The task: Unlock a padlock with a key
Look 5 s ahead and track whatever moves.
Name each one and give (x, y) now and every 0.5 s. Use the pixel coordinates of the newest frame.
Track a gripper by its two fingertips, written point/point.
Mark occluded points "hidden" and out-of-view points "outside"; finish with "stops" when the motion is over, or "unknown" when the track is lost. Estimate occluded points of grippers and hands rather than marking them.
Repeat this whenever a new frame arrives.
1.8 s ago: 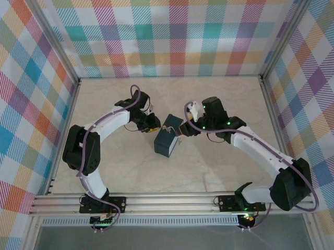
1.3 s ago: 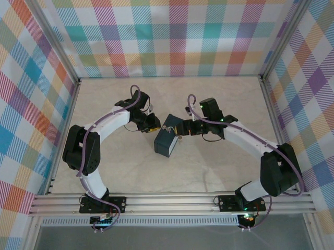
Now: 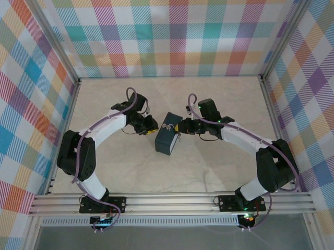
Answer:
dark blue tin box with painted lid: (169, 133) (172, 128) (171, 125) (169, 122) (170, 122) (172, 122) (174, 124) stops
small padlock: (175, 128) (177, 123) (175, 120) (173, 118) (173, 118) (171, 114) (176, 107) (195, 106) (201, 127) (201, 134) (201, 134)
small silver keys on a ring: (179, 137) (181, 132) (181, 130) (176, 126) (177, 126) (177, 122) (179, 118) (195, 117) (202, 136) (202, 143) (201, 143)
robot's left gripper: (155, 130)/(158, 128) (160, 133)/(163, 132) (162, 135)/(165, 134) (161, 130)/(165, 129) (163, 123)/(169, 122) (166, 122)/(169, 122) (168, 124)/(171, 124) (167, 126)/(172, 126) (160, 119)/(165, 118) (152, 122)/(157, 120) (145, 121)/(151, 119)
robot's right gripper: (177, 127)/(178, 127) (179, 122)/(180, 122) (177, 118)/(178, 118) (174, 115)/(175, 115) (174, 115)/(175, 115) (175, 112)/(176, 112) (173, 106)/(174, 106) (197, 98)/(198, 98) (203, 127)/(205, 127) (201, 132)/(206, 133) (191, 114)/(207, 117)

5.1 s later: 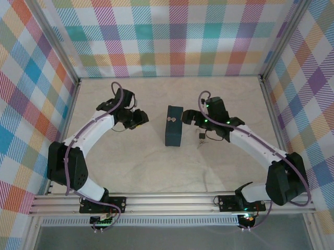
dark blue tin box with painted lid: (174, 126) (174, 126) (174, 126) (167, 127) (160, 127) stops
robot's left gripper: (142, 122)/(148, 120) (138, 122)/(143, 120) (138, 122)/(142, 120) (137, 122)/(142, 120) (138, 119)/(142, 117) (139, 117)/(144, 116) (140, 117)/(144, 115) (128, 113)/(138, 111) (103, 126)/(121, 122) (106, 114)/(124, 114) (108, 123)/(126, 124)
robot's right gripper: (186, 115)/(202, 118) (168, 121)/(186, 123) (166, 126)/(184, 126) (167, 129)/(180, 131) (157, 130)/(167, 135) (156, 128)/(166, 134) (160, 126)/(174, 131) (171, 117)/(186, 115) (220, 126)/(238, 126) (222, 119)/(239, 119) (222, 118)/(239, 117)

